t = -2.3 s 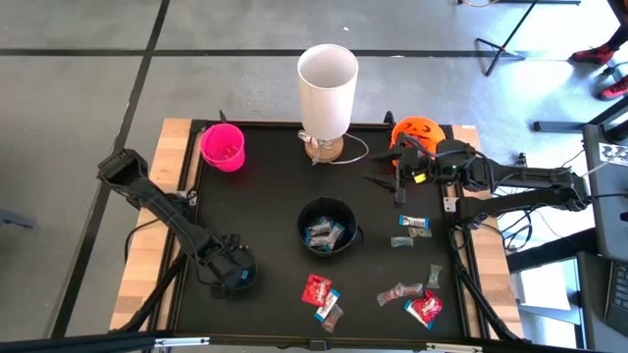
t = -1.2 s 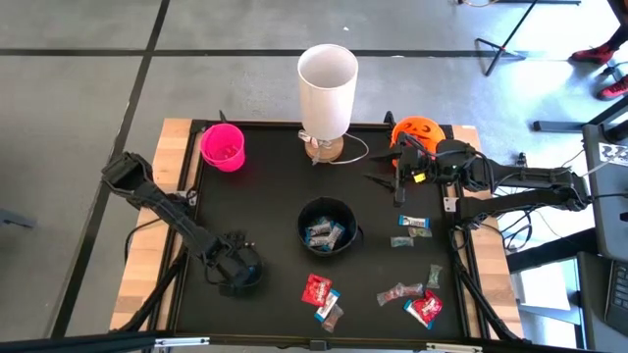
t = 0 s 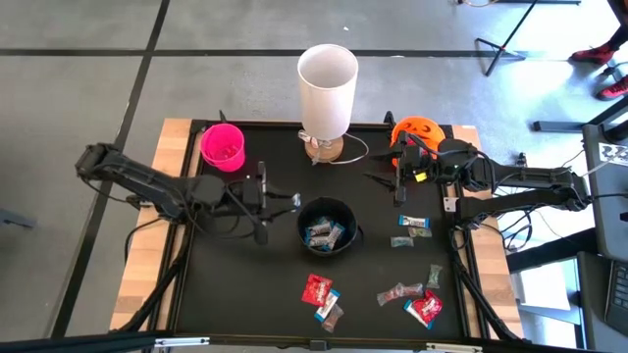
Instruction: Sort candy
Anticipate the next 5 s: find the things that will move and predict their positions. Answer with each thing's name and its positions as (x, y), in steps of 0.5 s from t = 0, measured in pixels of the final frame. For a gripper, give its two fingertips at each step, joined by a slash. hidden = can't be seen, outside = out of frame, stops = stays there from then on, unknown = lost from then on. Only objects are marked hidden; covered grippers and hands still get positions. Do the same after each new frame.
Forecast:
blue and white candy bar: (296, 201) (317, 208) (323, 214) (323, 226) stops
left gripper: (295, 209)/(295, 197) (316, 216)/(316, 204) (325, 217)/(324, 203) (322, 219)/(323, 198) (306, 206)/(304, 188) (289, 204)/(288, 186) (285, 205)/(284, 187) (285, 207)/(283, 189) stops
right gripper: (363, 175)/(368, 158) (363, 175)/(368, 158) (363, 174)/(368, 157) (366, 172)/(372, 154) (373, 169)/(379, 150) (381, 174)/(385, 157) (389, 185)/(391, 168) (395, 201)/(397, 184) (400, 228)/(401, 212) (401, 243)/(401, 226) (397, 247)/(400, 232)

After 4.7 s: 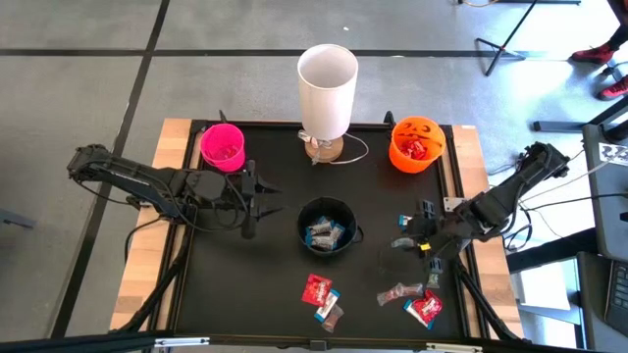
grey wrapped candy: (401, 241) (401, 241) (401, 241) (401, 241) (401, 241) (399, 239) (392, 222) (381, 202) (357, 178) (340, 172) (330, 177)
left gripper: (286, 208)/(284, 191) (284, 212)/(283, 195) (287, 215)/(287, 197) (292, 216)/(290, 197) (295, 210)/(292, 192) (297, 204)/(295, 186) (302, 209)/(300, 192) (309, 210)/(306, 195) (323, 196)/(321, 180) (334, 179)/(333, 166) (335, 179)/(333, 169)
right gripper: (401, 249)/(401, 232) (398, 247)/(401, 233) (399, 248)/(402, 234) (401, 249)/(403, 235) (402, 248)/(403, 236) (401, 241)/(402, 236) (394, 224)/(395, 219) (383, 204)/(384, 199) (359, 179)/(361, 175) (341, 168)/(343, 164) (331, 172)/(333, 166)

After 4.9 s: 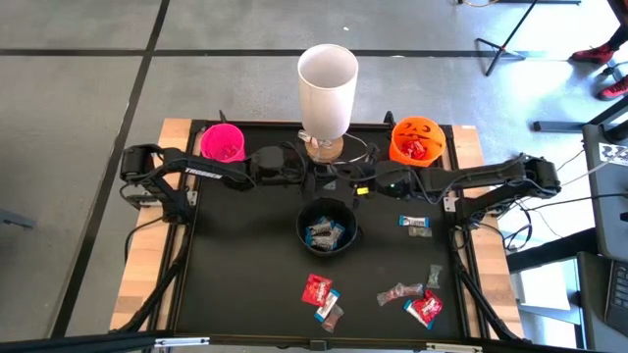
grey wrapped candy: (331, 177) (326, 173) (322, 168) hidden hidden hidden hidden hidden (228, 154) stops
left gripper: (336, 179)/(334, 170) (331, 175)/(330, 168) (326, 170)/(325, 166) (304, 166)/(303, 161) (272, 162)/(268, 155) (240, 158)/(234, 149) (256, 154)/(252, 145) (281, 157)/(278, 147) (288, 185)/(285, 174) stops
right gripper: (330, 172)/(332, 167) (337, 174)/(340, 164) (344, 177)/(348, 161) (348, 178)/(353, 160) (351, 179)/(356, 162) (354, 179)/(359, 163) (359, 182)/(365, 165) (368, 190)/(375, 172) (387, 211)/(394, 195) (403, 226)/(407, 211) (408, 228)/(411, 214)

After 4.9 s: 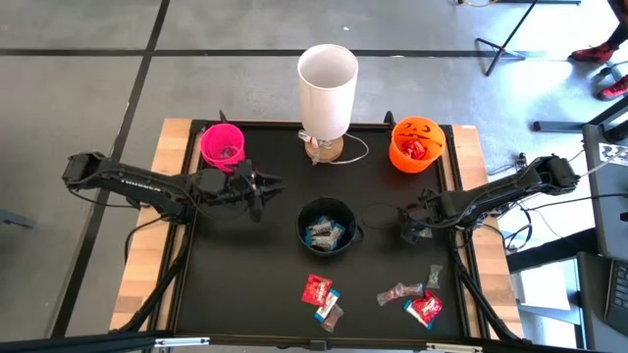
blue and white candy bar: hidden hidden hidden hidden (411, 220) (411, 220) (411, 220) (411, 220) (408, 218) (391, 211) (359, 208)
right gripper: (408, 228)/(411, 214) (409, 225)/(411, 217) (407, 222)/(408, 217) (392, 208)/(394, 205) (383, 199)/(386, 192) (380, 198)/(387, 185) (395, 215)/(401, 202) (406, 224)/(410, 213) (406, 220)/(408, 215) (387, 212)/(389, 207) (351, 207)/(353, 202)

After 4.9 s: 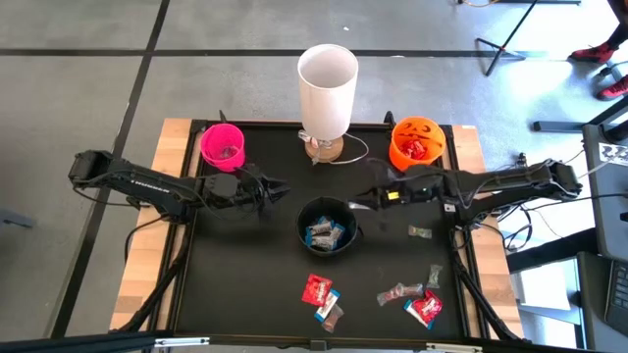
blue and white candy bar: (361, 206) (349, 217) (334, 227) (323, 232) stops
reddish candy in clear wrapper: (391, 294) (391, 294) (391, 294) (391, 294) (391, 294) (391, 293) (391, 290) (378, 265) (358, 213) (343, 166) (337, 170)
left gripper: (291, 189)/(287, 180) (291, 190)/(287, 181) (290, 191)/(287, 182) (291, 191)/(287, 182) (291, 191)/(287, 182) (291, 191)/(287, 182) (291, 191)/(287, 182) (292, 190)/(288, 181) (297, 184)/(294, 175) (318, 176)/(315, 165) (327, 175)/(323, 165)
right gripper: (354, 205)/(356, 200) (339, 215)/(339, 209) (349, 225)/(349, 213) (380, 242)/(380, 224) (390, 277)/(386, 263) (396, 297)/(391, 287) (396, 292)/(394, 287) (386, 266)/(386, 261) (367, 216)/(367, 212) (353, 173)/(354, 169) (344, 176)/(345, 172)

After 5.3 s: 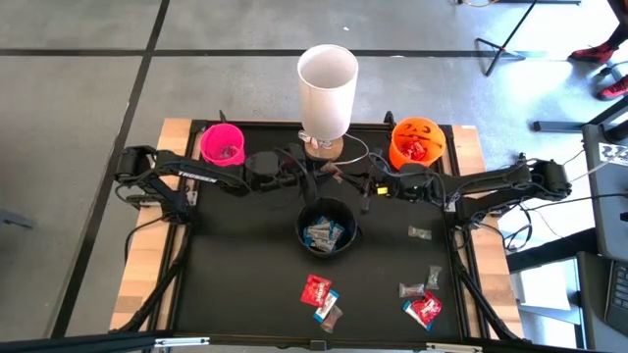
reddish candy in clear wrapper: (333, 172) (333, 171) (275, 139) hidden hidden hidden (232, 153) stops
greenish candy in clear wrapper: (420, 232) (420, 232) (420, 232) (420, 232) (420, 232) (420, 232) (420, 232) hidden hidden hidden (377, 192)
left gripper: (333, 175)/(329, 166) (331, 171)/(329, 167) (273, 139)/(270, 135) (225, 143)/(221, 140) (249, 154)/(245, 148) (273, 165)/(270, 156) (297, 176)/(294, 164) (306, 181)/(304, 169) stops
right gripper: (339, 177)/(341, 174) (338, 180)/(343, 171) (351, 182)/(359, 167) (351, 181)/(359, 167) (371, 197)/(377, 182) (390, 213)/(394, 198) (409, 229)/(412, 214) (417, 237)/(419, 225) (417, 234)/(419, 227) (409, 225)/(411, 220) (379, 195)/(381, 190)

